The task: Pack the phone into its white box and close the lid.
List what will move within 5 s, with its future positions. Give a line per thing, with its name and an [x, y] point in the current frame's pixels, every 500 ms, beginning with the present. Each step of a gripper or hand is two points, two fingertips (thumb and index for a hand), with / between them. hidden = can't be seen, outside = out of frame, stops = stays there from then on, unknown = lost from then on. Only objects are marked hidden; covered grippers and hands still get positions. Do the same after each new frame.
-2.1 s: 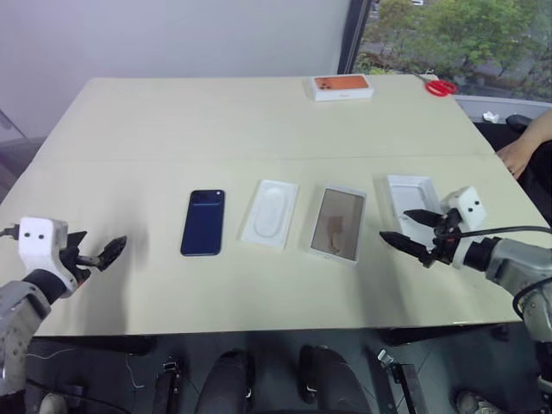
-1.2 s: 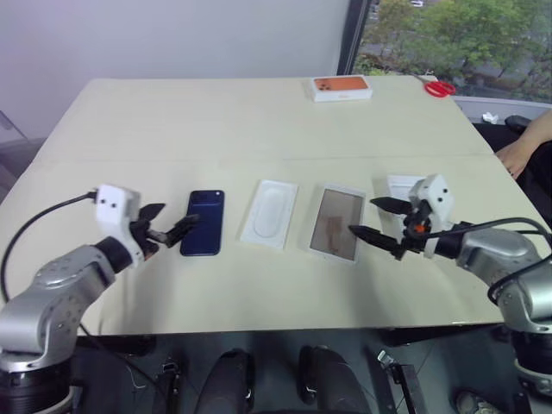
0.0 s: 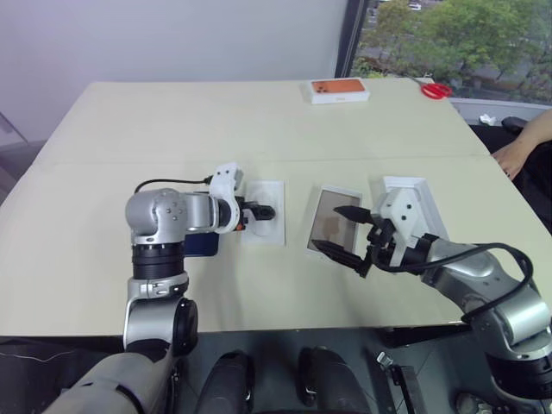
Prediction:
white moulded insert tray: [263, 212] [276, 203] [299, 200] [330, 220] [336, 223] stops
left gripper: [275, 212]/[258, 214] [271, 205]/[267, 206] [285, 201]/[282, 202] [316, 217]/[313, 218] [322, 219]/[318, 221] [312, 207]/[305, 211] [296, 190]/[285, 194] [272, 196]/[252, 185] [272, 247]/[261, 220] stops
right gripper: [311, 241]/[333, 209] [320, 237]/[342, 205] [336, 236]/[359, 205] [363, 242]/[388, 213] [370, 243]/[396, 215] [366, 236]/[388, 213] [359, 225]/[374, 210] [350, 208]/[352, 205] [344, 202]/[346, 199] [345, 208]/[347, 205] [343, 209]/[345, 207]

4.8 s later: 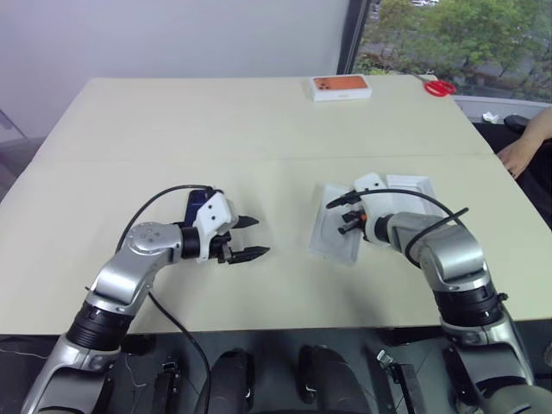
dark blue phone: [203, 223] [203, 223] [203, 223] [203, 223] [200, 223] [212, 221] [215, 219] [216, 215] [272, 202] [326, 207] [340, 215]
left gripper: [270, 248]/[259, 222] [267, 243]/[255, 217] [233, 217]/[213, 201] [198, 213]/[177, 209] [201, 220]/[176, 223] [223, 224]/[193, 228] [221, 230]/[204, 233] [216, 229]/[207, 232] [268, 217]/[262, 220] [321, 219]/[314, 222] [335, 224]/[328, 227]
right gripper: [342, 217]/[343, 215] [346, 197]/[348, 194] [334, 203]/[335, 201] [285, 217]/[287, 215] [239, 231]/[241, 228] [230, 234]/[232, 231] [229, 234]/[231, 231] [244, 225]/[246, 222] [304, 221]/[305, 219] [373, 236]/[375, 234] [393, 245]/[395, 243]

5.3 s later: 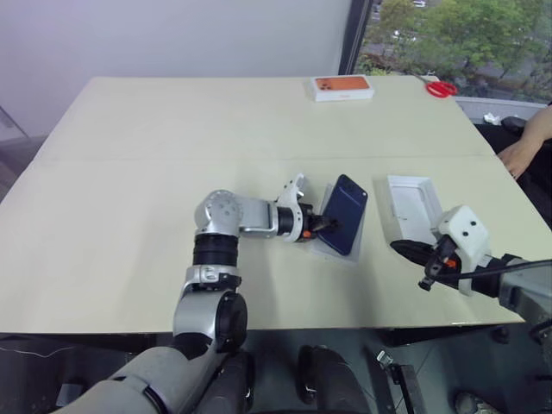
dark blue phone: [342, 215] [340, 220] [340, 222] [340, 223] [340, 223] [340, 228] [339, 234] stops
white box base with brown interior: [338, 224] [338, 224] [338, 224] [338, 224] [338, 224] [339, 229] [339, 235] stops
white box lid with blue phone picture: [417, 213] [417, 213] [417, 213] [417, 213] [417, 213] [417, 213] [417, 213] [417, 213] [415, 208] [411, 200] [360, 182]
left gripper: [337, 223]/[330, 226] [357, 221]/[326, 227] [345, 207]/[315, 215] [313, 205]/[296, 210] [295, 225]/[290, 227] [314, 251]/[313, 252] [318, 262]/[317, 264] [304, 251]/[302, 253] [289, 241]/[287, 242] [282, 238]/[280, 239] [265, 220]/[264, 222]
right gripper: [390, 245]/[392, 242] [388, 242]/[390, 239] [386, 241]/[388, 238] [382, 238]/[384, 235] [372, 239]/[373, 236] [363, 248]/[364, 246] [366, 253]/[367, 250] [377, 234]/[386, 229] [386, 216]/[396, 212] [387, 208]/[393, 209] [344, 193]/[347, 196]
human hand: [498, 155]/[503, 167] [497, 155]/[502, 168] [497, 155]/[502, 168] [499, 156]/[504, 169] [499, 157]/[505, 170] [496, 156]/[502, 168] [496, 155]/[502, 168] [496, 157]/[502, 170] [494, 156]/[500, 169] [492, 153]/[498, 165] [487, 150]/[494, 163]

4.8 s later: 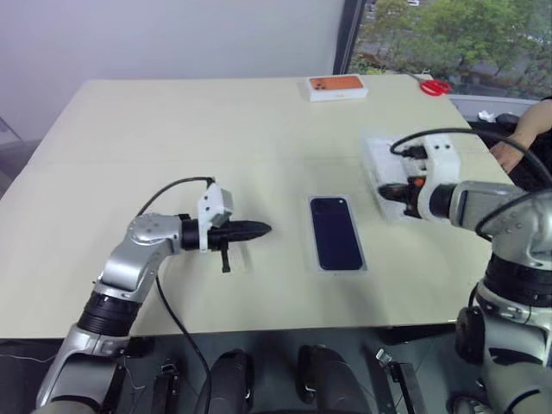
white box lid with blue phone picture: [397, 178] [304, 188] [285, 212] [304, 217] [317, 223] [323, 224] [328, 225] [333, 226] [338, 228] [341, 230] [343, 230]
left gripper: [272, 228]/[270, 229] [256, 209]/[255, 211] [264, 211]/[263, 213] [295, 211]/[294, 213] [301, 198]/[300, 200] [278, 223]/[276, 225] [291, 230]/[289, 232] [301, 235]/[299, 237] [311, 241]/[310, 242] [314, 245]/[312, 247] [317, 246]/[315, 248]
right gripper: [378, 190]/[380, 192] [294, 197]/[298, 200] [284, 202]/[292, 217] [321, 185]/[339, 200] [364, 191]/[397, 189] [362, 214]/[364, 211] [358, 221]/[360, 219] [360, 227]/[362, 224] [362, 233]/[364, 230] [366, 236]/[368, 234] [368, 236]/[370, 234]

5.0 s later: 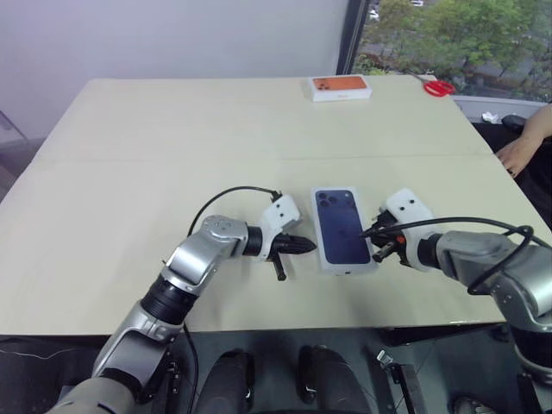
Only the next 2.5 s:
left gripper: [317, 246]/[315, 248] [317, 241]/[315, 242] [322, 190]/[320, 191] [279, 198]/[277, 199] [237, 207]/[234, 207] [203, 214]/[200, 213]
right gripper: [368, 236]/[370, 234] [373, 241]/[375, 238] [368, 244]/[370, 241] [379, 229]/[380, 227] [389, 215]/[391, 212] [398, 203]/[399, 200]

